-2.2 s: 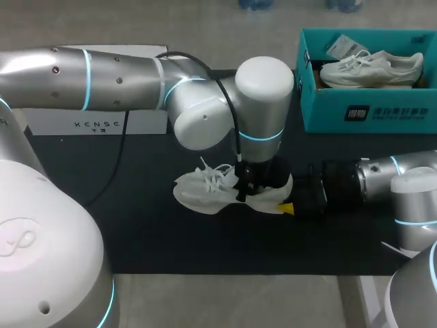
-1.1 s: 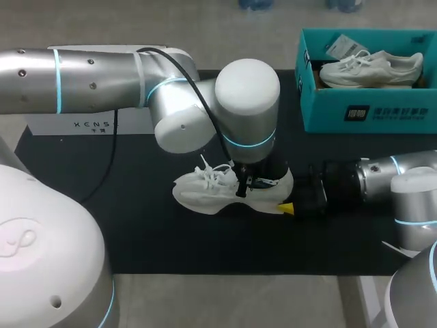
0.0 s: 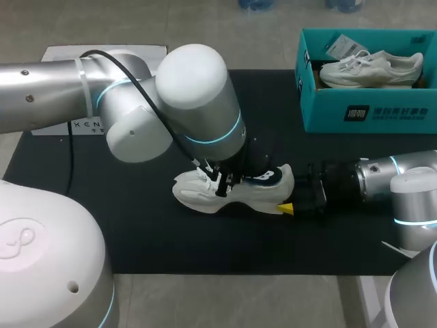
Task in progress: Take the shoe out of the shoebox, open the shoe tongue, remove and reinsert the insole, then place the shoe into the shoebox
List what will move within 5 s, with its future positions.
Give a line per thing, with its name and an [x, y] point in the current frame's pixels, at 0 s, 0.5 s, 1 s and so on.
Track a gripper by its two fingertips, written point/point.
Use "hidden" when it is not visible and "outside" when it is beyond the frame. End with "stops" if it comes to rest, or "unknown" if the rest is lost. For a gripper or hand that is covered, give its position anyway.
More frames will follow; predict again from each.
blue and black insole: [236, 186] [244, 189] [257, 185] [258, 184] [257, 183] [260, 179] [266, 153] [260, 102] [246, 75] [239, 59] [227, 50]
robot's left gripper: [239, 179]/[239, 179] [254, 187]/[254, 187] [273, 178]/[273, 178] [271, 172]/[270, 180] [264, 169]/[262, 180] [272, 175]/[272, 177] [277, 145]/[277, 146] [261, 84]/[261, 84] [248, 73]/[248, 73] [239, 46]/[239, 46] [229, 31]/[229, 30]

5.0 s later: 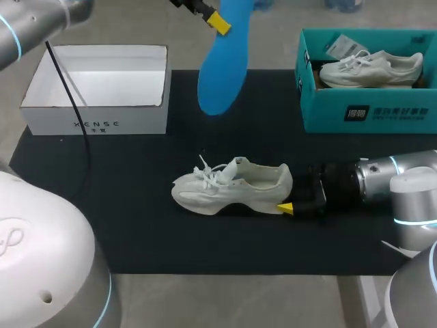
blue and black insole: [227, 49] [225, 57] [236, 54] [236, 52] [236, 51] [236, 51] [236, 51] [235, 50] [231, 48] [227, 46] [227, 46]
robot's right gripper: [277, 208]/[273, 184] [277, 208]/[273, 184] [277, 208]/[273, 184] [280, 209]/[275, 181] [295, 204]/[291, 177] [291, 188]/[290, 162] [291, 186]/[289, 159] [293, 187]/[290, 161] [292, 187]/[289, 161] [291, 187]/[290, 160] [282, 179]/[286, 153]

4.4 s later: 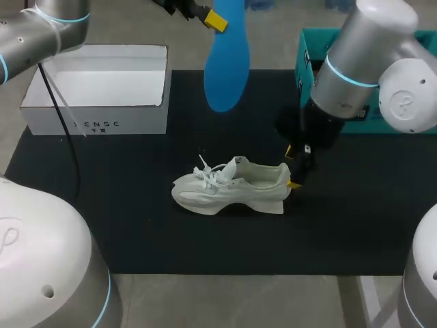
white sneaker: [233, 188] [233, 188] [233, 188] [233, 188] [233, 188] [235, 182] [253, 169] [251, 166] [253, 172] stops
robot's right gripper: [291, 187]/[291, 160] [288, 182]/[291, 156] [266, 177]/[270, 151] [261, 186]/[264, 162] [258, 185]/[259, 177] [262, 173]/[262, 171] [278, 157]/[278, 156] [277, 155]/[277, 154] [283, 168]/[284, 167] [286, 172]/[287, 171] [285, 172]/[286, 171]

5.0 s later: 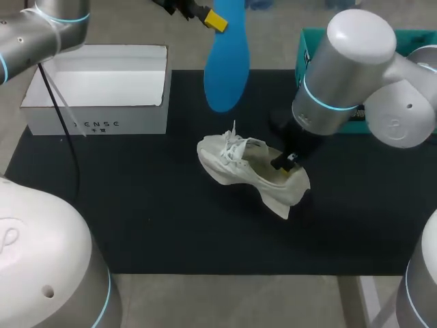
white sneaker: [255, 172] [262, 174] [269, 177] [267, 176] [262, 182] [262, 188] [261, 194] stops
robot's right gripper: [285, 172]/[286, 171] [286, 186]/[288, 185] [284, 194]/[286, 194] [280, 194]/[282, 194] [275, 201]/[277, 201] [273, 210]/[275, 211] [257, 194]/[282, 201] [260, 178]/[294, 182] [267, 160]/[299, 170] [291, 152]/[314, 172] [300, 144]/[304, 173]

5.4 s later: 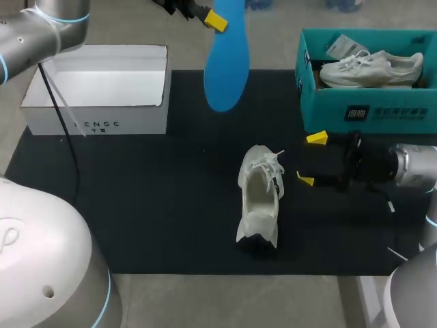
blue and black insole: [227, 46] [227, 46] [227, 46] [227, 46] [227, 46] [227, 46] [227, 46] [218, 52] [198, 90] [199, 93] [201, 95]
robot's left gripper: [225, 28]/[225, 28] [225, 28]/[225, 28] [225, 28]/[225, 28] [225, 28]/[225, 28] [225, 28]/[225, 28] [225, 28]/[225, 28] [225, 28]/[225, 28] [213, 37]/[212, 37] [190, 85]/[190, 85] [193, 91]/[193, 91] [192, 92]/[192, 92]
robot's right gripper: [308, 141]/[299, 173] [305, 135]/[296, 168] [282, 110]/[279, 147] [268, 109]/[266, 146] [260, 106]/[260, 143] stops

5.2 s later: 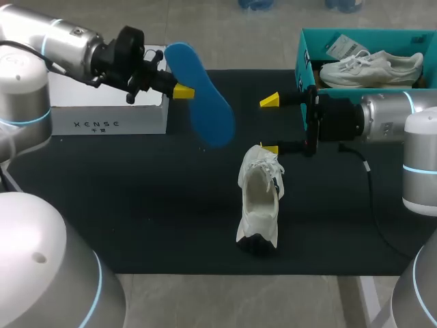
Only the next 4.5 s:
blue and black insole: [201, 96] [201, 117] [215, 128] [228, 131] [244, 131] [252, 129] [252, 127] [252, 137] [246, 147] [246, 150]
robot's left gripper: [194, 92]/[194, 92] [193, 119]/[193, 119] [210, 125]/[210, 125] [224, 134]/[223, 134] [242, 129]/[242, 130] [248, 130]/[248, 130] [247, 133]/[246, 134] [229, 117]/[218, 144] [230, 93]/[203, 127] [233, 82]/[199, 108]
robot's right gripper: [260, 106]/[260, 142] [260, 106]/[260, 142] [260, 106]/[260, 142] [260, 106]/[260, 143] [260, 106]/[260, 143] [260, 116]/[260, 133] [260, 123]/[260, 126] [261, 130]/[261, 132] [251, 137]/[251, 139] [252, 139]/[252, 141]

